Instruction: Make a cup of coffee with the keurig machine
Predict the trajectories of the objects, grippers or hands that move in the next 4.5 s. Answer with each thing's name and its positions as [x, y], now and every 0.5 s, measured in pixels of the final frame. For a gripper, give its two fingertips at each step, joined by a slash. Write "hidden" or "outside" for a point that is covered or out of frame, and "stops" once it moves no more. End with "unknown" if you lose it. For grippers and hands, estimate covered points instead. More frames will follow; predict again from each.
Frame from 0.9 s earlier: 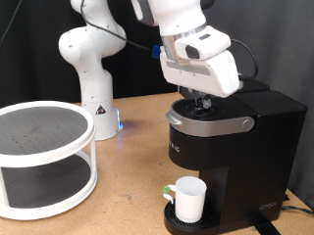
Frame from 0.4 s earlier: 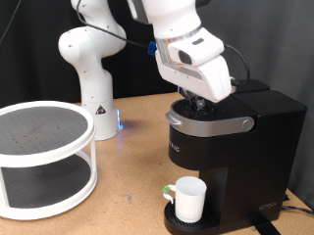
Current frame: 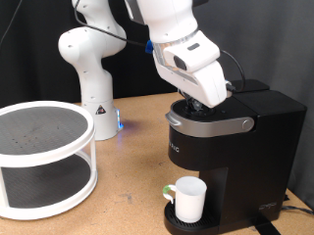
robot gripper: [191, 109]/[194, 111] [191, 110]/[194, 112] [193, 111]/[196, 113] [194, 108]/[197, 110] [199, 107]/[202, 109] [203, 108]/[206, 110] stops

